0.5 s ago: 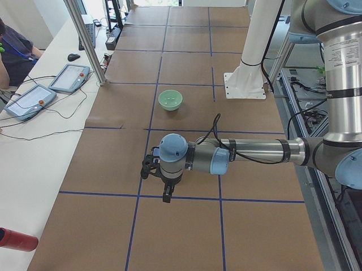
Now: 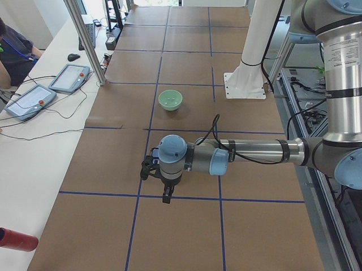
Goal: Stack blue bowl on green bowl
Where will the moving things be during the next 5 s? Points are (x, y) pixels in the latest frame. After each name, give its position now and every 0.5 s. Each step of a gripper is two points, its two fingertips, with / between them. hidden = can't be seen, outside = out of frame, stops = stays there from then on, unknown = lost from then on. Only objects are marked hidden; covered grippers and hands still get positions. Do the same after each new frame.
blue bowl: (166, 159) (166, 159) (166, 159) (166, 159) (166, 159) (166, 157) (166, 143) (166, 127) (168, 106) (169, 94) (170, 95)
black robot gripper: (166, 203)/(169, 189) (162, 194)/(165, 181) (158, 186)/(162, 174) (161, 181)/(164, 172) (163, 177)/(165, 170) (166, 171)/(166, 167) (165, 155)/(166, 151) (166, 137)/(167, 134) (171, 115)/(170, 112) (175, 100)/(173, 98) (176, 101)/(174, 99)

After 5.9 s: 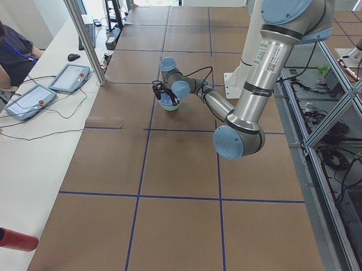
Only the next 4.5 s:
black robot gripper: (176, 104)/(174, 102) (176, 105)/(172, 100) (175, 110)/(171, 103) (167, 147)/(167, 137) (158, 183)/(163, 171) (161, 197)/(165, 184) (165, 209)/(168, 195) stops

